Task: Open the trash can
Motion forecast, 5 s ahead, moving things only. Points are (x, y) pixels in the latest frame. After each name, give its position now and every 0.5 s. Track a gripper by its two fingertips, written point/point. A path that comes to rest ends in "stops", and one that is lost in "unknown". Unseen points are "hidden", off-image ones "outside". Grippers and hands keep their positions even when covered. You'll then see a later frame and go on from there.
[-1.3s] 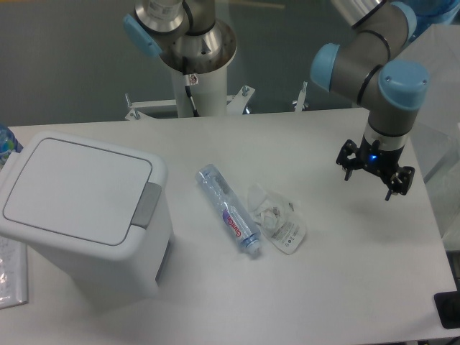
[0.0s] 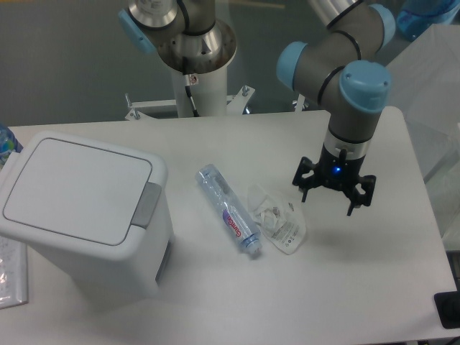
gripper: (351, 209)/(310, 198) (331, 224)/(288, 216) (330, 225)/(288, 217) (331, 225)/(288, 217) (329, 226)/(287, 217) (328, 226)/(285, 218) (326, 237)/(281, 230) (273, 243)/(224, 229) (226, 226)/(176, 209) (209, 228)/(161, 211) (210, 230)/(162, 214)

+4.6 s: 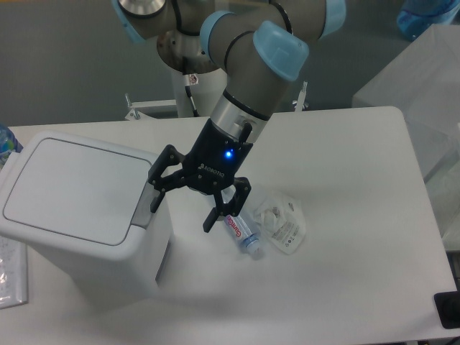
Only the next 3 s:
white trash can: (86, 214) (85, 214) (84, 211) (80, 201) stops
gripper: (209, 228)/(161, 211) (210, 230)/(162, 214) (209, 231)/(162, 215) (214, 228)/(164, 211) (315, 219)/(266, 206) (389, 200)/(341, 194) (395, 194)/(353, 180)

